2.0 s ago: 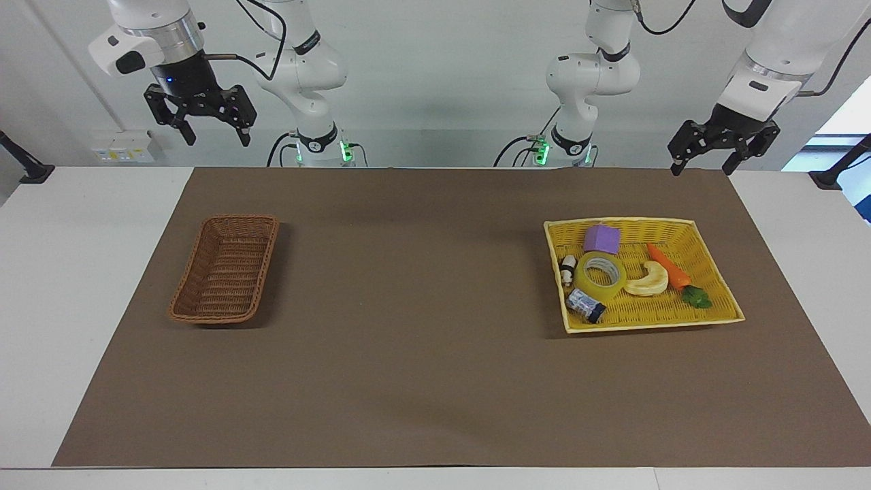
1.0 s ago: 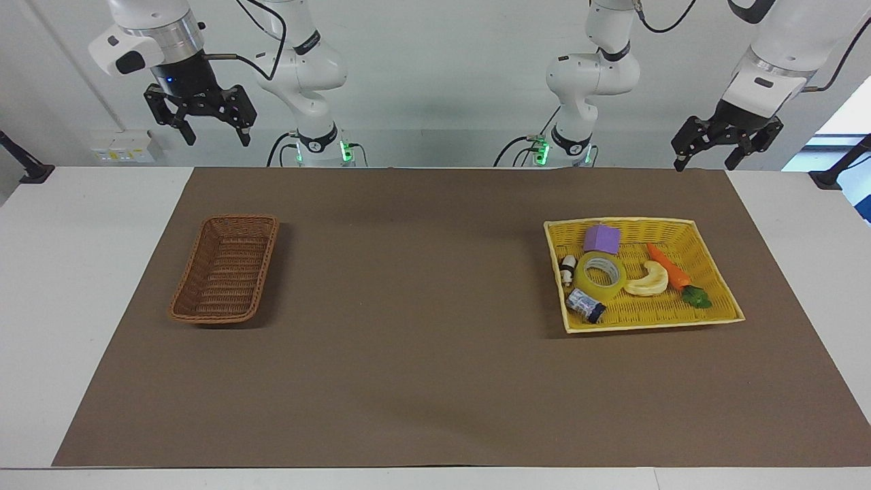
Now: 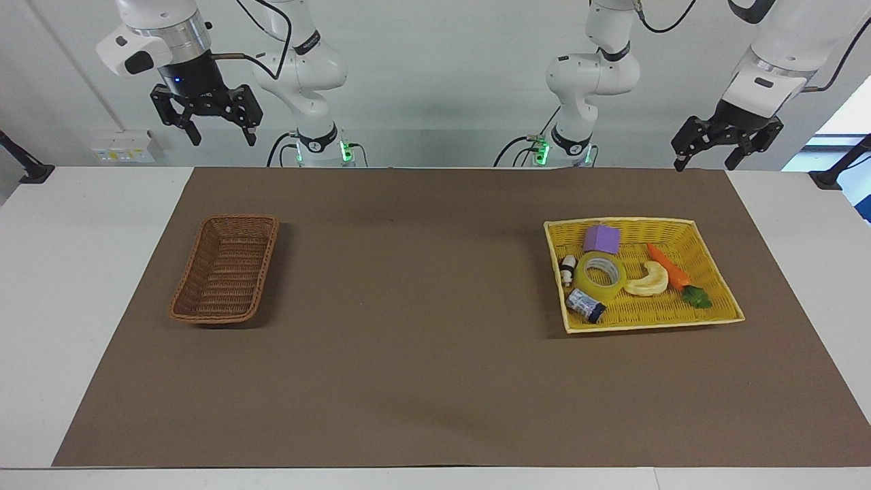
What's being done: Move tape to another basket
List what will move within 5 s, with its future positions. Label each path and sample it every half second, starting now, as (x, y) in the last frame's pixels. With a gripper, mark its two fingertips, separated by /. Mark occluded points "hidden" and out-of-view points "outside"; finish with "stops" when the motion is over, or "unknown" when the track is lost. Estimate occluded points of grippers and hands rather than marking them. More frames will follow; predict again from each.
yellow tape roll: (600, 275) (600, 275) (600, 275) (600, 275) (600, 275) (600, 275) (600, 275) (601, 275) (607, 275) (602, 269) (548, 252)
robot's left gripper: (683, 167)/(730, 165) (683, 167)/(730, 165) (683, 167)/(730, 165) (683, 167)/(730, 165) (671, 182)/(717, 181) (644, 231)/(684, 229) (623, 270)/(656, 267) (612, 279)/(624, 277) (618, 279)/(625, 277) (630, 270)/(638, 269) (565, 259)/(573, 260)
robot's right gripper: (200, 141)/(251, 141) (194, 140)/(244, 141) (196, 141)/(245, 141) (196, 141)/(246, 141) (196, 141)/(246, 141) (197, 141)/(246, 141) (197, 141)/(246, 141) (197, 140)/(247, 140) (199, 139)/(248, 139) (199, 138)/(249, 138) (225, 152)/(272, 149)

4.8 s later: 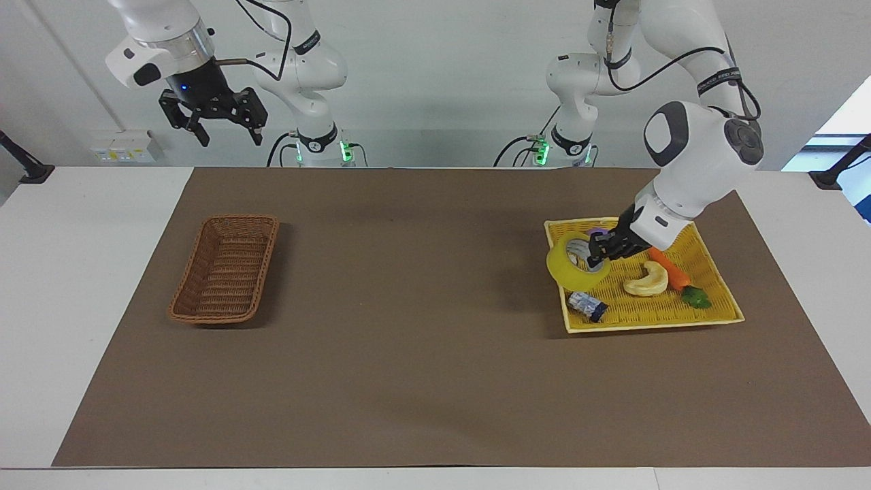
yellow tape roll: (577, 261) (498, 237) (437, 217) (410, 206) (388, 199) (375, 195) (373, 193) (370, 193) (346, 212) (292, 229) (254, 244)
robot's left gripper: (594, 265)/(602, 265) (512, 244)/(520, 246) (439, 223)/(447, 227) (416, 212)/(424, 217) (397, 207)/(405, 211) (388, 204)/(396, 208) (386, 202)/(394, 206) (386, 187)/(416, 201) (460, 220)/(492, 228) (545, 252)/(579, 251) (647, 246)/(689, 249)
robot's right gripper: (207, 140)/(256, 140) (265, 180)/(308, 173) (338, 210)/(373, 199) (347, 207)/(375, 196) (352, 204)/(378, 194) (356, 198)/(381, 187) (370, 196)/(381, 191) (375, 195)/(375, 195) (356, 212)/(356, 212) (282, 233)/(282, 233) (239, 256)/(239, 255)

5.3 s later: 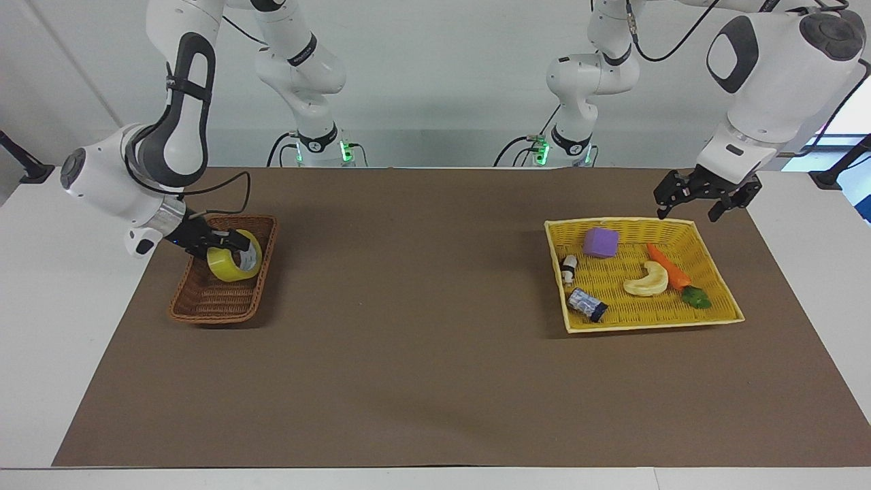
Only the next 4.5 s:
robot's left gripper: (665, 217)/(712, 218) (671, 196)/(720, 197) stops
robot's right gripper: (240, 256)/(240, 256) (237, 258)/(244, 256) (219, 258)/(247, 251) (198, 252)/(228, 243) (202, 234)/(242, 227) (240, 213)/(282, 217) (195, 150)/(242, 157) (208, 130)/(253, 138) (198, 124)/(244, 130) (191, 129)/(239, 134)

